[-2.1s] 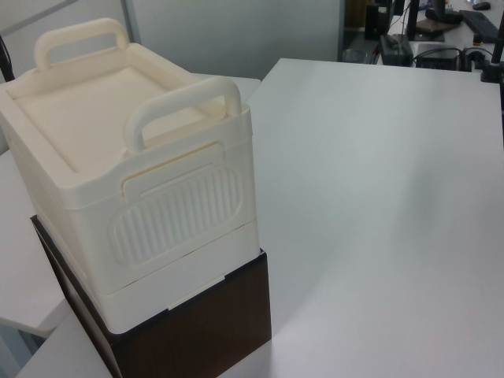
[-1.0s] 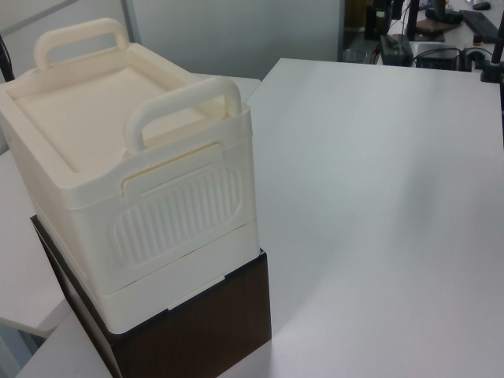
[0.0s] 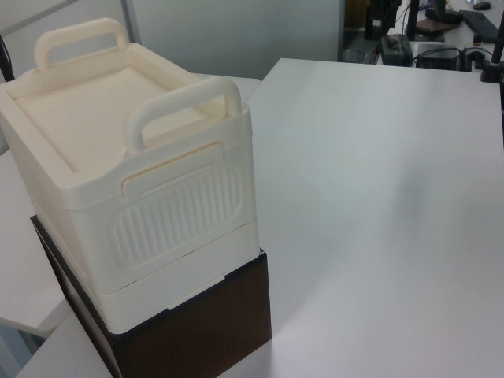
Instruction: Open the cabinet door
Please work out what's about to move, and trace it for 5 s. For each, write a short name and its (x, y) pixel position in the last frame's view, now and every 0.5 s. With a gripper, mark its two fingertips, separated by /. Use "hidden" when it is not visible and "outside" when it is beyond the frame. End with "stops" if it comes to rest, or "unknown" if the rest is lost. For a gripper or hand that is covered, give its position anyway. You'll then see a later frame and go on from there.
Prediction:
gripper: (393, 28)/(380, 37) (392, 27)/(381, 37) (390, 25)/(380, 34) (361, 33)/(366, 40) (326, 46)/(338, 58) (297, 72)/(317, 88) (276, 101)/(303, 121) (265, 120)/(294, 145) (245, 145)/(269, 173) (239, 169)/(259, 194) (240, 173)/(256, 191)

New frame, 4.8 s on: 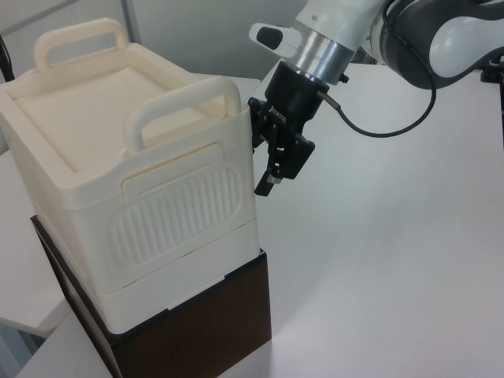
cream plastic cabinet door: hidden hidden hidden hidden hidden (212, 143) (219, 140) stops
gripper: (239, 170)/(259, 194) (237, 169)/(251, 187) (236, 177)/(245, 188) (239, 182)/(244, 188) (240, 181)/(244, 187) (251, 177)/(255, 182) (282, 146)/(301, 168) (343, 83)/(352, 102) (370, 33)/(364, 47) (377, 28)/(369, 42) (350, 39)/(346, 54)

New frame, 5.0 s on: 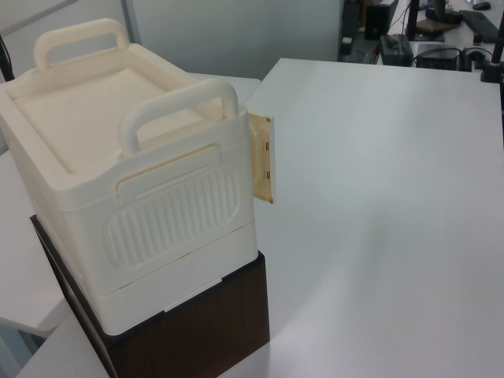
cream plastic cabinet door: (221, 138) (221, 138) (221, 138) (222, 137) (223, 136) (235, 119) (223, 98) (205, 88) (210, 90) stops
gripper: (349, 39)/(345, 55) (293, 64)/(295, 83) (287, 82)/(291, 102) (276, 101)/(274, 119) (268, 100)/(264, 120) (265, 70)/(253, 87) (284, 20)/(271, 37) (318, 35)/(308, 49) (371, 33)/(359, 43) (394, 28)/(381, 37) (397, 25)/(385, 34)

